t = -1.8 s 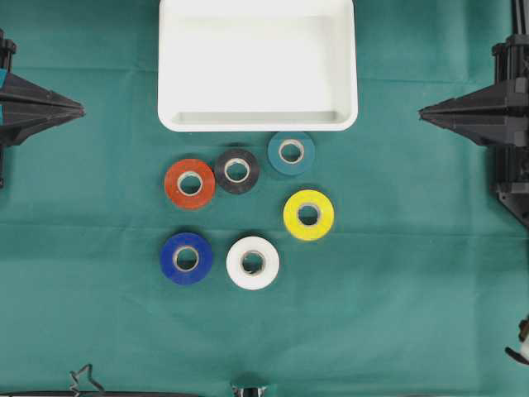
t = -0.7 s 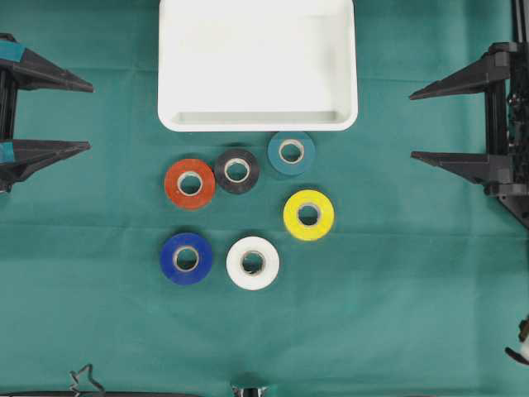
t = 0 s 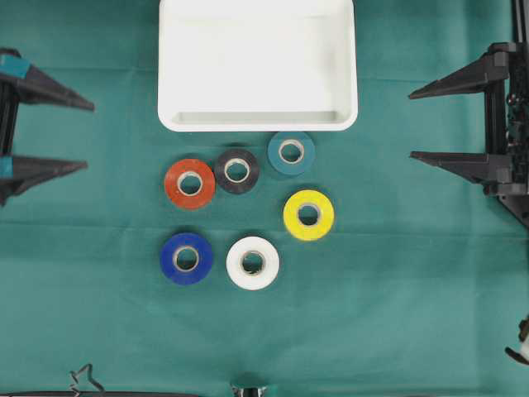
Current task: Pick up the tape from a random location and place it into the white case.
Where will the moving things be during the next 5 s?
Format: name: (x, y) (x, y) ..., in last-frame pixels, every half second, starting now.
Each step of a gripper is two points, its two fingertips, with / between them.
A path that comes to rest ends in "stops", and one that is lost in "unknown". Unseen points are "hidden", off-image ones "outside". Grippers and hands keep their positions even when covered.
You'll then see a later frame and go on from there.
robot's left gripper: (95, 102)/(84, 174) (96, 129)/(77, 201) (163, 142)/(147, 215) (268, 170)/(255, 243) (331, 189)/(319, 263) (337, 192)/(326, 264) (340, 198)/(331, 265) (330, 187)/(322, 253) (328, 187)/(320, 253) (331, 192)/(324, 257) (332, 200)/(325, 262)
robot's right gripper: (416, 162)/(411, 91) (415, 162)/(411, 92) (414, 162)/(410, 91) (413, 162)/(409, 91) (410, 163)/(405, 93) (410, 163)/(406, 92) (409, 163)/(404, 93) (406, 164)/(402, 94) stops

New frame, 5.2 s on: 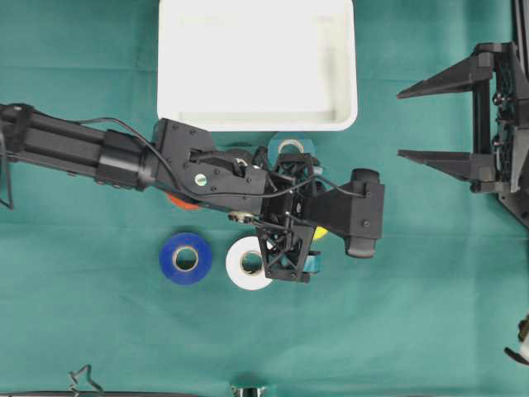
yellow tape roll: (308, 215) (308, 215) (308, 215) (308, 217) (308, 218) (307, 214) (306, 206) (306, 200) (307, 199) (303, 176) (296, 136)
robot's left gripper: (324, 205)/(318, 263) (316, 216)/(312, 269) (313, 217)/(309, 269) (317, 236)/(316, 249) (318, 236)/(317, 249) (313, 231)/(312, 244) (308, 220)/(306, 235) (311, 210)/(309, 227) stops

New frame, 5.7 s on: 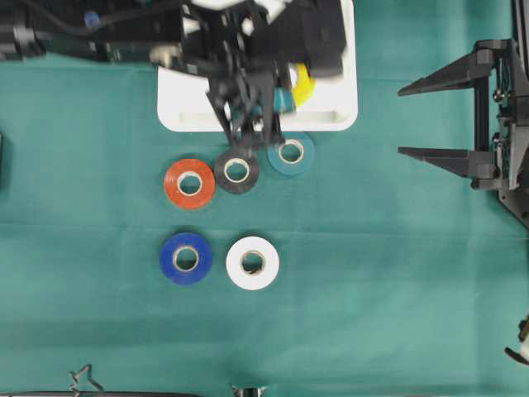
yellow tape roll: (287, 79) (270, 41) (252, 3) (252, 12) (250, 14) (251, 15) (251, 15) (251, 23) (252, 41) (252, 60) (252, 60)
robot's left gripper: (293, 98)/(294, 114) (262, 12)/(266, 27) (260, 9)/(264, 23) (260, 22)/(264, 36) (259, 24)/(263, 38) (259, 24)/(264, 38) (259, 24)/(263, 38) (260, 28)/(264, 42) (259, 53)/(263, 66) (262, 70)/(265, 81) (263, 70)/(266, 81)

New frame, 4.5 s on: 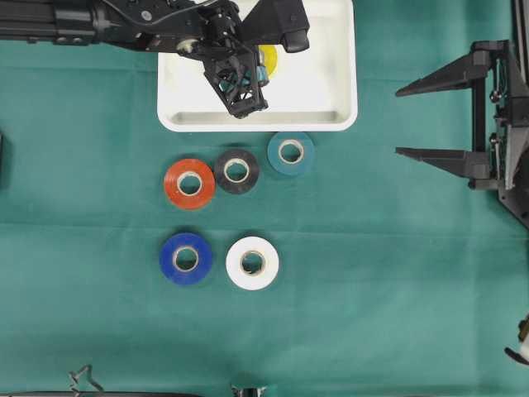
robot's left gripper: (262, 70)/(265, 81) (263, 70)/(266, 81) (257, 58)/(269, 105) (258, 56)/(270, 105) (262, 22)/(276, 79) (257, 15)/(271, 74) (261, 35)/(272, 95) (254, 82)/(256, 148) (164, 67)/(165, 139) (90, 80)/(90, 148) (81, 85)/(81, 152)

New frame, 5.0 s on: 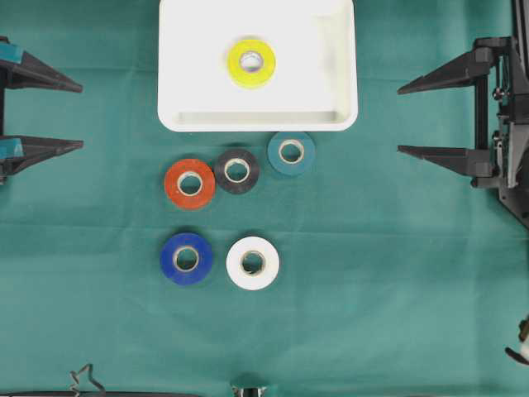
robot's right gripper: (401, 156)/(400, 87) (401, 178)/(394, 109) (377, 182)/(371, 115) (307, 185)/(301, 116) (221, 188)/(217, 119) (220, 188)/(218, 122) (237, 190)/(239, 130) (239, 190)/(241, 130) (237, 190)/(240, 129) (236, 189)/(239, 129) (234, 194)/(237, 136)

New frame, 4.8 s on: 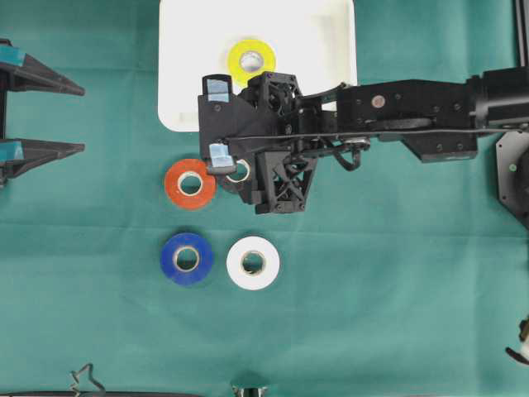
robot's right gripper: (236, 190)/(239, 129) (236, 202)/(240, 148) (235, 211)/(238, 159) (233, 213)/(237, 163) (229, 197)/(230, 180) (229, 197)/(230, 180) (238, 193)/(239, 176) (241, 177)/(242, 158) (247, 158)/(249, 136) stops

